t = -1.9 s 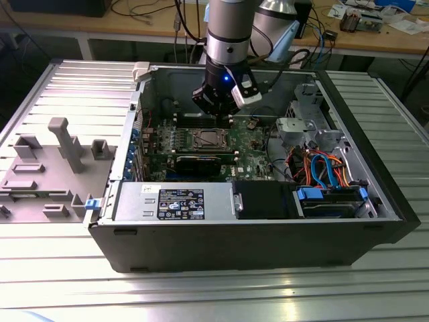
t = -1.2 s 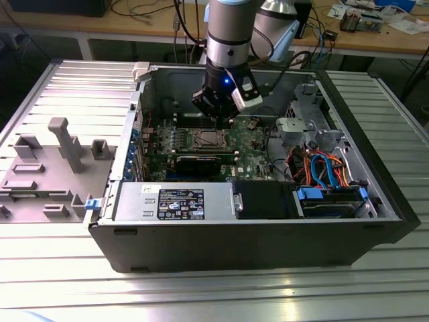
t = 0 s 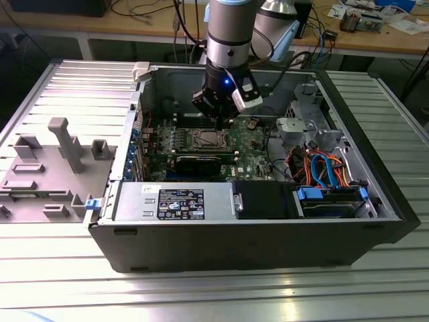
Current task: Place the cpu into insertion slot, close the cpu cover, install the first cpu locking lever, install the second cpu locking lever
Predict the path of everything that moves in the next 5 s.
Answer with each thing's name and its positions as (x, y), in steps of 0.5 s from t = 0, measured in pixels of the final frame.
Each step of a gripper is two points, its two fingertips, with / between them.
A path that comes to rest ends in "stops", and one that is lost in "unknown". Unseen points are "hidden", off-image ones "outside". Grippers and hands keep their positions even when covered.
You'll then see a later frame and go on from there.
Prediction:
gripper: (219, 129)/(219, 129) (219, 129)/(219, 129) (219, 132)/(219, 132) (219, 135)/(219, 135) (218, 136)/(218, 136) (215, 138)/(214, 138) (210, 140)/(210, 140) (206, 140)/(206, 140) (203, 142)/(202, 142) (200, 143)/(200, 143) (199, 144)/(199, 144)

